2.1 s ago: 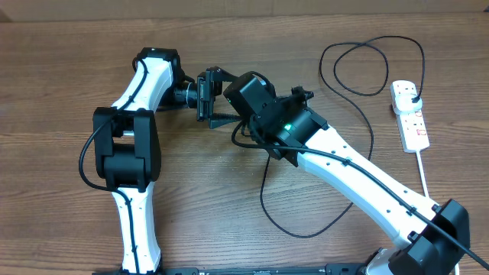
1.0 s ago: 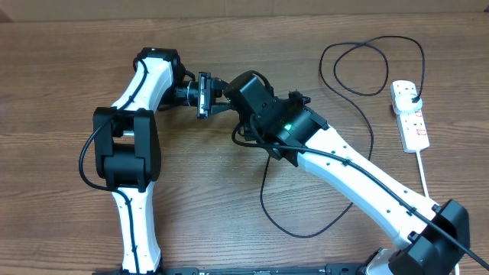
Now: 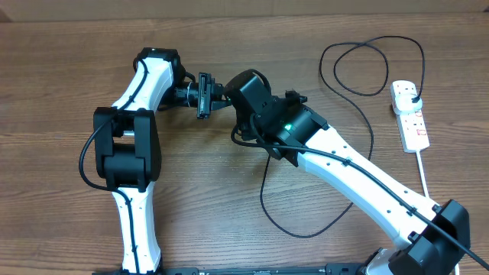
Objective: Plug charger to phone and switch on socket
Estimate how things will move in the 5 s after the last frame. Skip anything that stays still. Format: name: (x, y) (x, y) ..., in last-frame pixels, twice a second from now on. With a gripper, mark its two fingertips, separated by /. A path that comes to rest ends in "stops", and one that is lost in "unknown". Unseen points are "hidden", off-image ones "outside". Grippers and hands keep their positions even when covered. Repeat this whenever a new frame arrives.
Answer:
Galaxy smartphone: hidden (244, 94) (244, 93) (210, 84) (187, 85) (187, 87) (186, 87) (186, 87) (192, 79) (206, 58) (218, 42)
black charging cable: (355, 121) (355, 121) (355, 121) (355, 121) (355, 121) (355, 121) (355, 121) (355, 121) (353, 120) (350, 117) (344, 112)
robot's left gripper: (243, 99)/(243, 95) (243, 96)/(243, 96) (242, 89)/(242, 89) (209, 84)/(209, 84) (183, 86)/(183, 85) (183, 87)/(183, 86) (183, 87)/(183, 87) (183, 87)/(183, 87) (183, 87)/(183, 87) (199, 67)/(199, 67) (219, 44)/(219, 44)
robot's right gripper: (244, 98)/(245, 108) (243, 84)/(249, 110) (297, 76)/(324, 95) (293, 105)/(324, 118) (274, 133)/(288, 137) (265, 145)/(278, 148) (268, 145)/(281, 148) (270, 147)/(280, 149) (272, 147)/(274, 147) (264, 144)/(264, 144) (235, 119)/(235, 119)

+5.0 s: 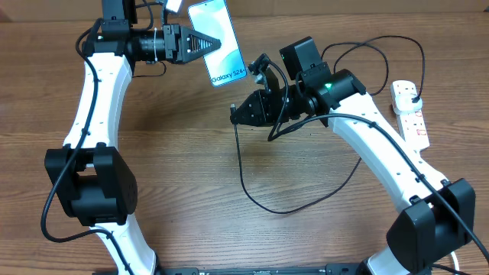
Galaxy smartphone: (218, 42) (217, 43) (219, 45) (221, 46) (224, 47) (227, 48) (229, 49) (232, 50) (232, 49) (235, 50) (239, 51)
robot's left gripper: (219, 44)/(219, 44) (219, 45)/(219, 45) (222, 48)/(222, 48) (229, 51)/(229, 51) (229, 51)/(229, 51) (229, 51)/(229, 51) (229, 51)/(229, 51) (235, 52)/(235, 52) (235, 52)/(235, 52) (238, 53)/(238, 53) (243, 55)/(243, 55)
robot's right gripper: (235, 119)/(235, 119) (240, 109)/(240, 109) (236, 109)/(236, 109) (238, 111)/(238, 111) (242, 107)/(242, 107) (241, 105)/(241, 105) (242, 107)/(242, 107) (242, 107)/(242, 107) (246, 105)/(246, 105) (246, 106)/(246, 106) (250, 110)/(250, 110)

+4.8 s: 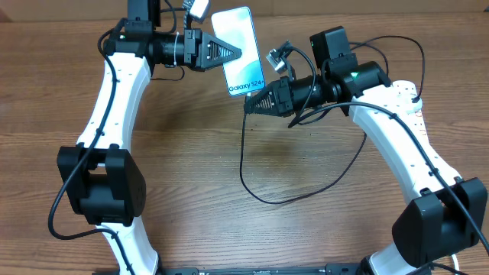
Galaxy smartphone: (238, 51) (240, 52) (240, 52) (227, 57) (203, 66) (181, 76) (174, 81) stops
black charging cable: (345, 108) (345, 109) (345, 109) (344, 111) (344, 113) (345, 118) (348, 124) stops
robot's left gripper: (241, 54)/(241, 54) (243, 55)/(243, 54) (243, 54)/(243, 54) (243, 55)/(243, 55) (242, 53)/(242, 53) (177, 79)/(177, 79) (171, 81)/(171, 81) stops
robot's right gripper: (248, 109)/(248, 109) (252, 109)/(252, 109) (248, 112)/(248, 112) (248, 112)/(248, 112) (252, 109)/(252, 109) (239, 143)/(239, 143) (236, 163)/(260, 162) (235, 161)/(257, 160) (237, 164)/(249, 163) (237, 166)/(245, 165) (240, 164)/(240, 164)

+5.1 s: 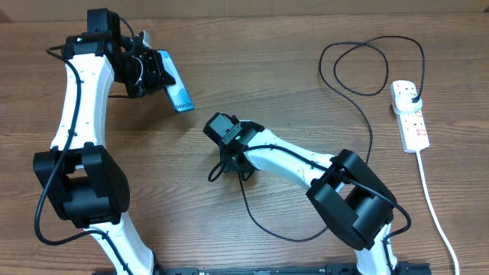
Galaxy smartphone: (174, 81) (195, 66) (204, 55) (208, 56) (212, 57) (215, 57) stops
black charging cable: (348, 124) (348, 122) (344, 113) stops
robot's left gripper: (172, 80)/(172, 80) (197, 65)/(197, 65) (208, 57)/(208, 57) (218, 59)/(218, 59) stops
robot's right gripper: (240, 164)/(240, 164) (236, 156)/(236, 156) (228, 128)/(228, 128) (233, 117)/(233, 117) (232, 114)/(232, 114) stops

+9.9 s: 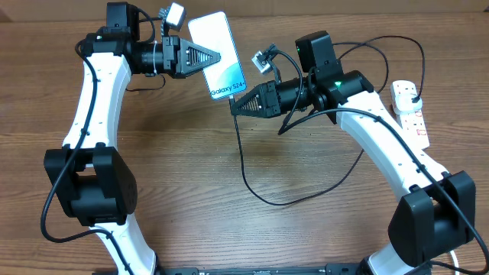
Galaxy smartphone: (217, 56) (217, 55) (217, 55) (218, 56) (219, 57) (222, 58) (226, 59) (224, 58) (220, 57) (201, 66) (172, 84)
black charging cable: (344, 109) (344, 109) (343, 109) (343, 109) (342, 109) (347, 108) (352, 106) (353, 106) (350, 105) (348, 107) (345, 111)
robot's left gripper: (220, 57)/(220, 57) (220, 57)/(220, 57) (220, 57)/(220, 57) (221, 58)/(221, 58) (222, 58)/(222, 58) (228, 60)/(228, 60) (229, 60)/(229, 60) (228, 60)/(228, 60) (224, 59)/(224, 59) (196, 57)/(196, 57) (171, 83)/(172, 83)
robot's right gripper: (234, 110)/(234, 110) (234, 110)/(234, 110) (233, 110)/(233, 110) (233, 110)/(233, 110) (234, 111)/(234, 111) (246, 108)/(246, 108) (248, 106)/(248, 106) (247, 103)/(247, 103) (240, 101)/(240, 101) (238, 115)/(238, 115) (257, 120)/(284, 122)

